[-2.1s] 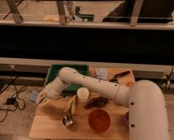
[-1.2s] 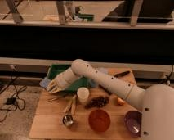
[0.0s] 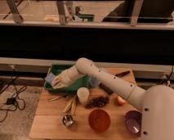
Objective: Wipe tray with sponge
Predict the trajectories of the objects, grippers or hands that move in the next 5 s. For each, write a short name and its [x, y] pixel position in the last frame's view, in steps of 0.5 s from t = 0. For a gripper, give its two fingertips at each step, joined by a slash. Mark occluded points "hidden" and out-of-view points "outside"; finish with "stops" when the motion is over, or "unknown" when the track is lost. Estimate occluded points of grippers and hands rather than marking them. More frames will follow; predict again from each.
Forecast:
blue sponge: [51, 79] [52, 75] [53, 74] [53, 76] [53, 78] [54, 80] [56, 81] [57, 82] [58, 81] [61, 80] [64, 80]
robot's right gripper: [54, 87]/[52, 84] [57, 85]/[56, 82] [55, 80]/[54, 77] [57, 85]/[56, 82] [55, 85]/[54, 82] [56, 86]/[55, 83] [58, 87]/[57, 84] [60, 87]/[59, 85] [61, 86]/[60, 84] [63, 85]/[62, 83] [66, 85]/[65, 83]

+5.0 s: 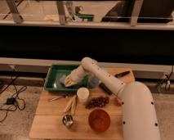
blue sponge: [64, 80] [67, 79] [70, 78] [72, 78] [74, 77] [72, 76] [68, 74] [64, 74] [61, 76] [60, 78] [65, 78]
robot's right gripper: [66, 85]/[65, 83] [68, 85]/[67, 82] [71, 84]/[70, 81] [74, 83]/[73, 81] [76, 83]/[75, 80] [74, 82]/[73, 79] [70, 79]/[69, 77] [65, 78]/[64, 76] [62, 81]/[60, 79] [63, 83]/[62, 81] [67, 84]/[66, 82]

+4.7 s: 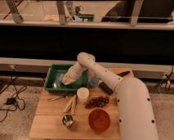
blue sponge: [62, 78] [67, 78] [72, 79] [73, 78] [68, 77] [63, 76] [60, 77] [62, 79] [67, 79] [72, 79] [75, 79]
robot's right gripper: [65, 84]/[64, 81] [69, 84]/[68, 81] [74, 84]/[73, 82] [76, 83]/[75, 80] [72, 80]/[71, 78] [67, 78]/[66, 76] [63, 82]/[62, 80] [64, 85]/[62, 83] [69, 85]/[68, 82] [75, 84]/[74, 82] [78, 84]/[77, 81]

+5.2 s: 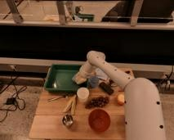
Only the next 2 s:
blue sponge: [75, 78] [69, 75] [61, 75] [60, 77] [64, 78]
robot's right gripper: [77, 83]/[76, 81] [71, 79]/[70, 77] [63, 80]/[62, 78] [61, 82]/[60, 80] [67, 83]/[66, 81]

